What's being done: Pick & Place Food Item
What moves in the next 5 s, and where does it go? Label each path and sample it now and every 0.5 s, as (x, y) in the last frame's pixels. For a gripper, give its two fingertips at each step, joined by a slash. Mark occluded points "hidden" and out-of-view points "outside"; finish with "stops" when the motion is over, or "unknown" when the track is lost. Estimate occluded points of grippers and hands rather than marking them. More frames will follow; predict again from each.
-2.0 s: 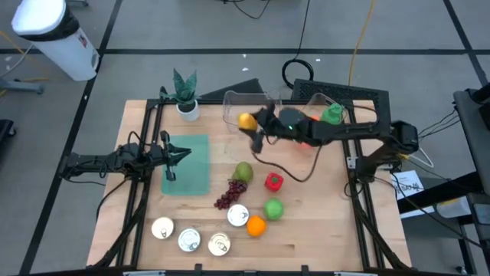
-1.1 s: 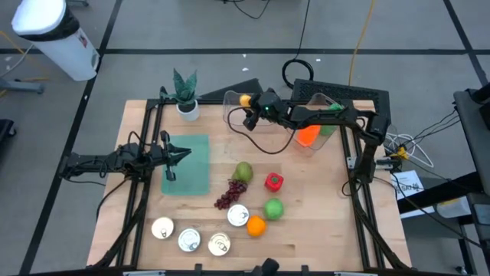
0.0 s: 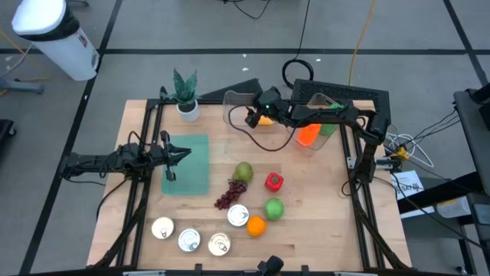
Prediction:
robot's left gripper: (191, 150)/(191, 152) (191, 150)/(191, 152) (191, 150)/(191, 152) (191, 150)/(191, 152) (191, 150)/(191, 152) (189, 150)/(189, 152) (188, 149)/(188, 151) (193, 155)/(188, 165) (197, 195)/(197, 203) (167, 228)/(175, 232) (147, 237)/(157, 241)
robot's right gripper: (247, 106)/(255, 97) (252, 109)/(259, 98) (291, 111)/(299, 103) (304, 124)/(310, 119) (300, 143)/(301, 139) (302, 155)/(302, 153) stops

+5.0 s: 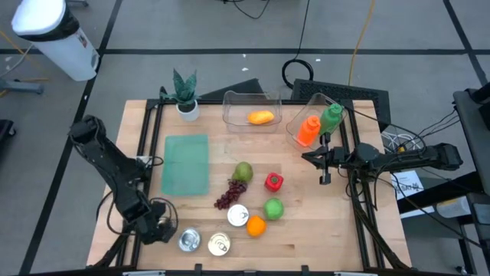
blue can with gold lid: (163, 228) (164, 227) (185, 217) (192, 216) (195, 218) (196, 221) (190, 213) (189, 215) hidden hidden hidden
robot's left gripper: (147, 237)/(157, 241) (154, 230)/(163, 234) (176, 213)/(184, 218) (181, 212)/(191, 218) (184, 214)/(190, 218) (187, 216)/(188, 216) (190, 208)/(190, 208) (190, 202)/(190, 202) (206, 200)/(206, 203) (218, 221)/(215, 231) (198, 222)/(205, 231)

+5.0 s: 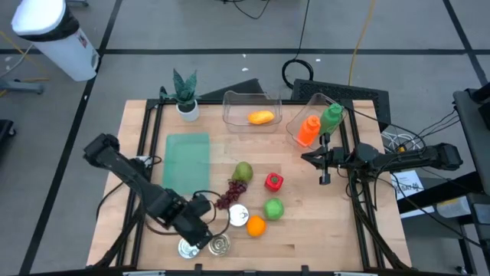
blue can with gold lid: hidden hidden hidden hidden hidden hidden (185, 188) (181, 151) (190, 142) (187, 149) (187, 153)
robot's left gripper: (198, 222)/(205, 231) (183, 214)/(191, 221) (175, 212)/(187, 223) (180, 214)/(192, 225) (182, 216)/(190, 223) (182, 214)/(189, 221) (178, 188)/(185, 195) (175, 143)/(182, 151) (184, 139)/(189, 146) (178, 148)/(184, 155) (180, 152)/(186, 160)

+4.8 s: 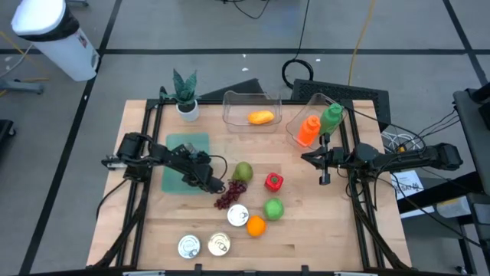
robot's left gripper: (182, 153)/(186, 159) (178, 153)/(185, 163) (178, 156)/(186, 167) (179, 153)/(190, 164) (194, 162)/(205, 173) (230, 189)/(232, 204) (250, 200)/(249, 215) (254, 213)/(246, 233) (242, 203)/(239, 222) (243, 205)/(238, 223) (244, 207)/(238, 225)

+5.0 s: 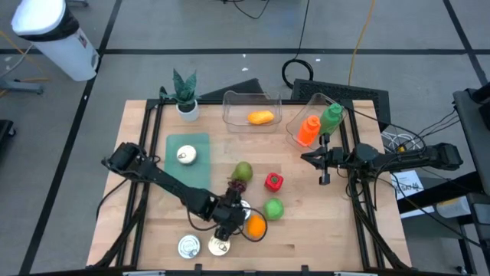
can with white lid: (240, 210) (242, 206) hidden (246, 205) (245, 206) (245, 205) (245, 205) (244, 206) (242, 208) (242, 208) (243, 200)
robot's left gripper: (244, 207)/(238, 225) (245, 195)/(244, 214) (246, 194)/(245, 212) (254, 200)/(255, 218) (251, 200)/(252, 218) (249, 193)/(254, 213) (249, 194)/(253, 214) (244, 193)/(246, 213) (245, 198)/(243, 218) (245, 206)/(242, 225) (244, 199)/(242, 218)

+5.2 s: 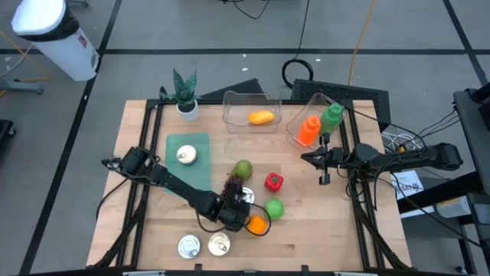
can with white lid: (244, 196) (244, 192) (247, 189) (245, 196) (247, 196) (247, 196) hidden (223, 217) (217, 222) (221, 221) (229, 220)
robot's left gripper: (244, 194)/(243, 212) (244, 196)/(244, 204) (244, 201)/(244, 201) (247, 203)/(247, 203) (249, 191)/(251, 198) (250, 191)/(251, 210) (241, 194)/(241, 211) (226, 213)/(224, 229) (204, 206)/(209, 221) (206, 210)/(213, 222) (216, 214)/(221, 221)

